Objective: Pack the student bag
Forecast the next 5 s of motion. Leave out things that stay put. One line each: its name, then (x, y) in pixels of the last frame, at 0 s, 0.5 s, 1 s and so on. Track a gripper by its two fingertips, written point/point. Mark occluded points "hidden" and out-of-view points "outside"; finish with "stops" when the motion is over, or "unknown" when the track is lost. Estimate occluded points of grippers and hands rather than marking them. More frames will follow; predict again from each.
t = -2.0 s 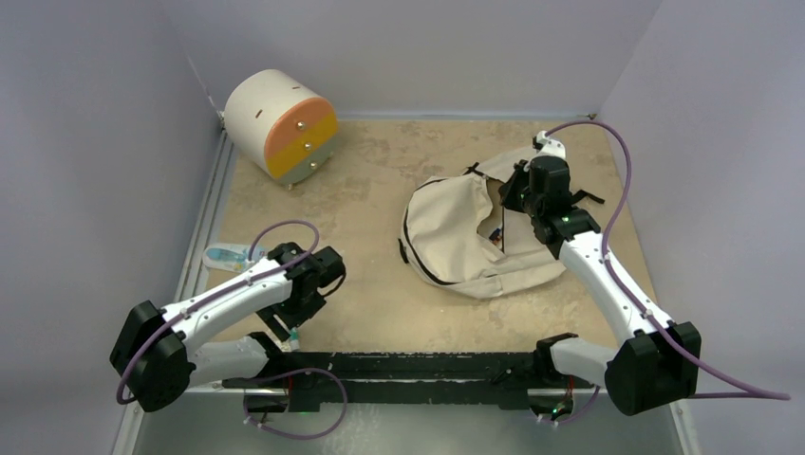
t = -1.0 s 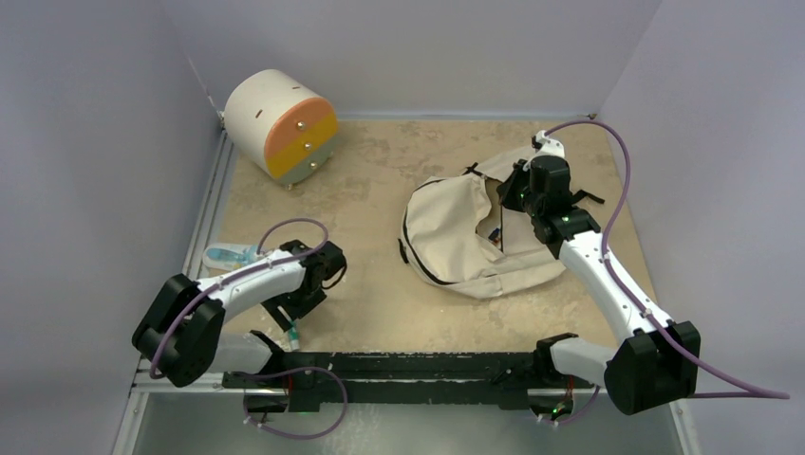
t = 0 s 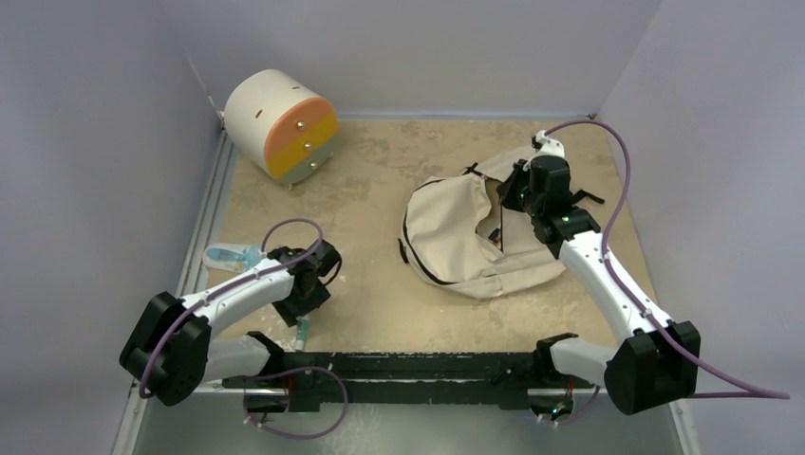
robot's left gripper: (296, 321)/(316, 306) (309, 321)/(332, 307) (303, 322)/(327, 308) (295, 323)/(321, 304) (290, 332)/(317, 312) (296, 329)/(324, 309) (302, 327)/(329, 311) (307, 328)/(333, 315) (308, 328)/(333, 315) (307, 325)/(334, 307) (315, 339)/(333, 312)

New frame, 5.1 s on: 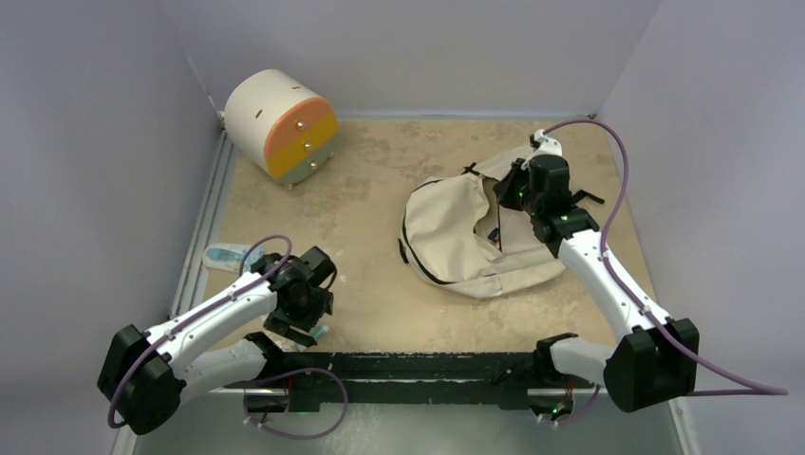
green and white glue stick: (313, 338) (313, 337) (313, 333) (329, 304) (385, 254) (457, 207) (485, 204) (486, 210) (488, 219) (491, 227) hidden
robot's left gripper: (314, 342)/(328, 314) (310, 344)/(321, 318) (314, 340)/(319, 326) (321, 325)/(324, 320) (389, 238)/(394, 236) (460, 212)/(463, 213) (489, 211)/(492, 211) (498, 209)/(501, 208) (487, 213)/(502, 213) (453, 205)/(467, 205) (422, 195)/(436, 193)

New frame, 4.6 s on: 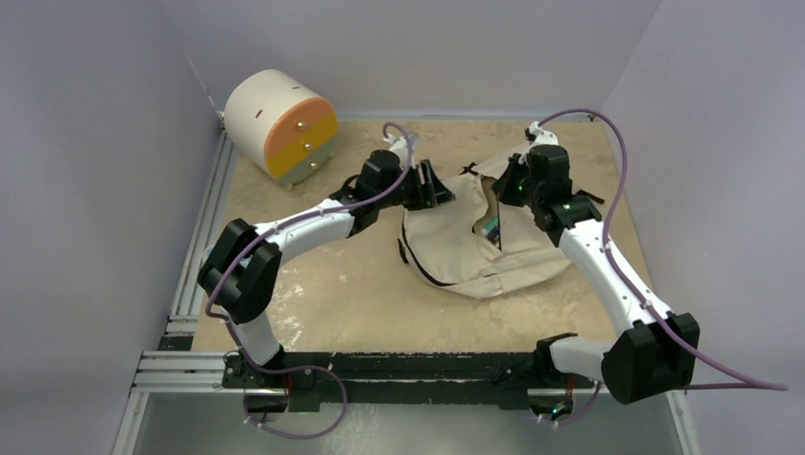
robot's left gripper: (440, 199)/(453, 197) (421, 195)/(435, 192) (417, 202)/(431, 199) (424, 175)/(438, 172) (418, 188)/(432, 185) (413, 194)/(428, 191) (414, 194)/(428, 191) (412, 198)/(426, 195) (414, 197)/(428, 194) (433, 174)/(445, 170) (448, 173)/(457, 178)
robot's right gripper: (494, 185)/(494, 185) (484, 198)/(484, 198) (477, 212)/(478, 212) (482, 187)/(490, 188) (463, 155)/(478, 155) (454, 168)/(469, 164) (451, 178)/(460, 175) (458, 162)/(458, 162) (463, 160)/(463, 160) (473, 172)/(473, 172) (473, 173)/(473, 173)

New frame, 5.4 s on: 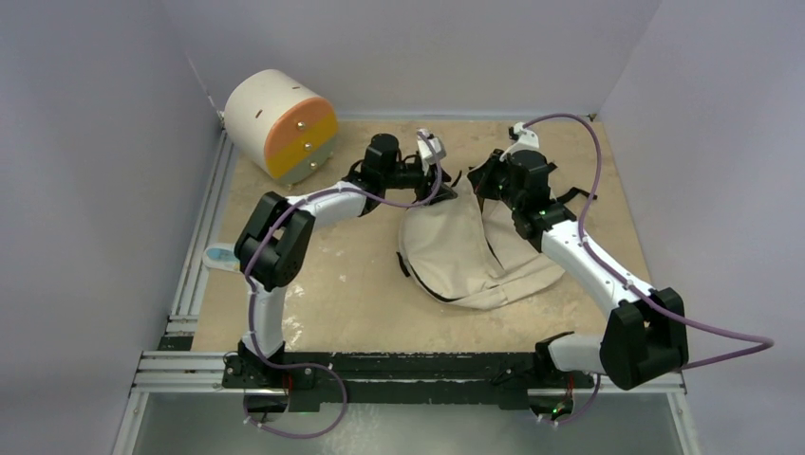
beige backpack: (482, 235) (482, 235) (480, 235) (477, 234) (467, 229) (450, 221) (439, 217) stops
robot's left gripper: (453, 180)/(457, 194) (466, 182)/(467, 197) (469, 185)/(470, 196) (466, 191)/(466, 194) (453, 190)/(453, 193) (418, 175)/(419, 177) (419, 178)/(419, 180) (423, 179)/(424, 181) (423, 179)/(424, 181) (424, 174)/(427, 189) (427, 179)/(427, 180)
robot's right gripper: (469, 174)/(469, 174) (468, 174)/(468, 174) (466, 177)/(466, 177) (468, 185)/(468, 185) (466, 198)/(466, 198) (468, 220)/(468, 220) (439, 202)/(450, 205) (430, 196)/(437, 198) stops

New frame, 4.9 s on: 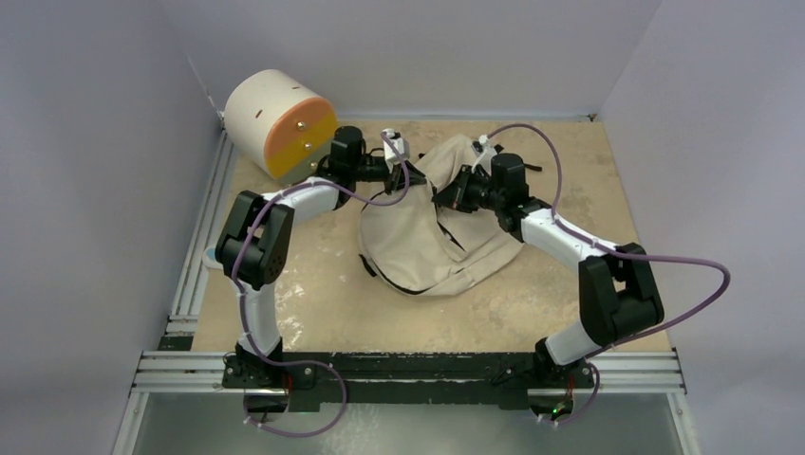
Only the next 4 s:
robot's left gripper: (427, 179)/(427, 181) (427, 179)/(427, 181) (426, 181)/(426, 182) (420, 176)/(421, 177) (408, 172)/(408, 173) (403, 171)/(403, 172) (378, 160)/(382, 164) (332, 171)/(355, 176) (286, 219)/(318, 220)
robot's right gripper: (434, 198)/(434, 198) (440, 199)/(440, 199) (444, 214)/(444, 214) (457, 231)/(457, 231) (468, 240)/(468, 240) (471, 248)/(471, 248) (475, 229)/(485, 232) (493, 196)/(524, 207) (519, 192)/(554, 201)

